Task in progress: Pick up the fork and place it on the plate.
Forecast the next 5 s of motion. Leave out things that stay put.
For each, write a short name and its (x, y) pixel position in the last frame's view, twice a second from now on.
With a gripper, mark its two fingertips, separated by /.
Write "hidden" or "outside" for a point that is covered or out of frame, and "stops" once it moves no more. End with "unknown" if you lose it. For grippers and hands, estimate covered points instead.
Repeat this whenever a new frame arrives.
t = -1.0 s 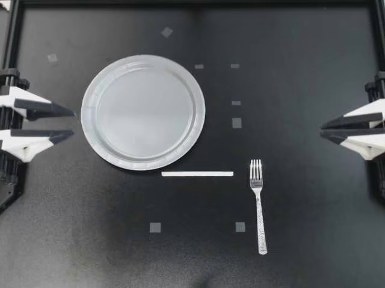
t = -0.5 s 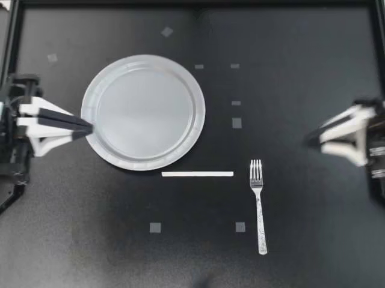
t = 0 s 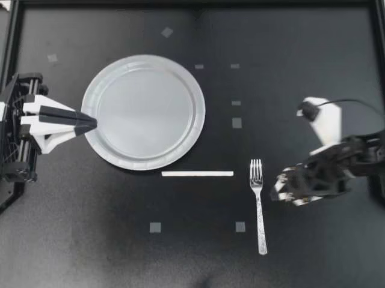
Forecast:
silver fork: (258, 204) (258, 204) (258, 204) (258, 204) (258, 204) (234, 172) (210, 141) (185, 109) (177, 117) (177, 116) (178, 113)
robot's left gripper: (92, 123)/(92, 123) (93, 130)/(93, 131) (93, 131)/(93, 132) (95, 138)/(95, 138) (91, 140)/(91, 141) (87, 140)/(87, 140) (124, 132)/(123, 138) (154, 128)/(146, 166) (168, 130)/(162, 168) (163, 141)/(160, 156) (162, 148)/(161, 154)
robot's right gripper: (270, 195)/(279, 193) (244, 210)/(266, 206) (248, 208)/(271, 203) (246, 200)/(267, 196) (250, 202)/(266, 199) (238, 196)/(240, 195) (154, 138)/(154, 136) (187, 111)/(187, 108) (179, 117)/(178, 115) (179, 118)/(178, 115) (177, 124)/(176, 112)

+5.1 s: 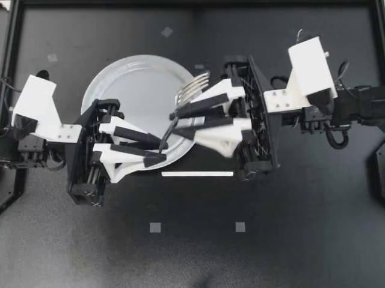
silver fork: (179, 112) (175, 134) (158, 173) (134, 177) (124, 168) (122, 167) (120, 167) (120, 175) (119, 183) (119, 186) (119, 186)
robot's left gripper: (162, 148)/(161, 154) (157, 156)/(156, 161) (113, 211)/(114, 215) (100, 202)/(101, 205) (95, 192)/(97, 195) (92, 193)/(94, 195) (90, 194)/(93, 197) (88, 191)/(96, 200) (94, 189)/(101, 199) (107, 163)/(103, 185) (105, 136)/(103, 160)
robot's right gripper: (178, 130)/(175, 106) (211, 132)/(210, 86) (240, 135)/(242, 96) (250, 140)/(251, 104) (247, 143)/(248, 109) (243, 149)/(245, 115) (243, 149)/(245, 115) (243, 149)/(245, 115) (243, 149)/(244, 115) (249, 153)/(245, 111) (251, 157)/(248, 109)

